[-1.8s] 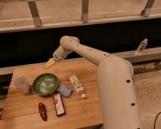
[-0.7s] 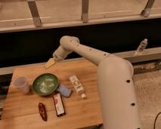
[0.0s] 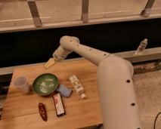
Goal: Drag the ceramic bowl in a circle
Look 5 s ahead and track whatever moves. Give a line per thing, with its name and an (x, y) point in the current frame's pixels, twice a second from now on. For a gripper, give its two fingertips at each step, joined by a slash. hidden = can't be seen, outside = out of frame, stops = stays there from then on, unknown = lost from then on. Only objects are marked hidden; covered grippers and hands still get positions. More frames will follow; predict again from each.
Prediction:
robot's right gripper: (57, 63)/(46, 70) (57, 63)/(46, 70) (52, 64)/(43, 71) (56, 71)/(47, 78) (57, 75)/(48, 81) (58, 77)/(49, 83) (60, 76)/(50, 84) (61, 75)/(50, 84) (63, 76)/(52, 85) (58, 79)/(51, 85) (55, 82)/(54, 83)

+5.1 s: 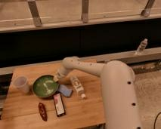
green ceramic bowl: (46, 86) (50, 83) (53, 80) (57, 77) (56, 71) (55, 70) (51, 72) stops
blue sponge: (65, 91) (66, 91) (68, 91) (69, 92) stops
robot's right gripper: (55, 82)/(54, 83) (57, 81)/(56, 81) (60, 77)/(60, 78) (64, 70)/(63, 71) (63, 65)/(62, 65) (62, 64)/(61, 64) (57, 66)/(57, 66) stops

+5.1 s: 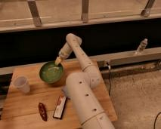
green ceramic bowl: (51, 72) (53, 80) (59, 86) (57, 83) (56, 79) (52, 77) (47, 82) (48, 92) (49, 93) (56, 86) (57, 82)
white-labelled plastic bottle: hidden (78, 86) (78, 86) (78, 86) (78, 86) hidden hidden (78, 86) (78, 86) (80, 86) (82, 86)
dark red oblong packet: (43, 112) (43, 112) (43, 112) (43, 112) (43, 112) (43, 112) (43, 112) (43, 112) (41, 114) stops
robot's right gripper: (57, 66)/(57, 66) (59, 73)/(58, 73) (64, 78)/(64, 78) (64, 76)/(64, 77) (64, 69)/(64, 69) (56, 70)/(56, 70) (52, 73)/(52, 73) (51, 83)/(51, 83) (53, 85)/(53, 85) (63, 78)/(62, 78) (63, 75)/(62, 75)

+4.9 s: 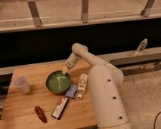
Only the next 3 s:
green ceramic bowl: (58, 82) (50, 81) (50, 89) (54, 94) (58, 90) (56, 83) (51, 82)
blue sponge: (72, 91) (72, 91) (72, 91) (73, 91) (75, 91) stops
black and white snack bar: (60, 108) (60, 108) (61, 108) (62, 109) (64, 111) stops
robot's right gripper: (64, 75)/(63, 76) (56, 74)/(55, 75) (51, 81)/(51, 81) (58, 87)/(58, 87) (65, 82)/(64, 82) (60, 74)/(60, 75) (54, 75)/(54, 76)

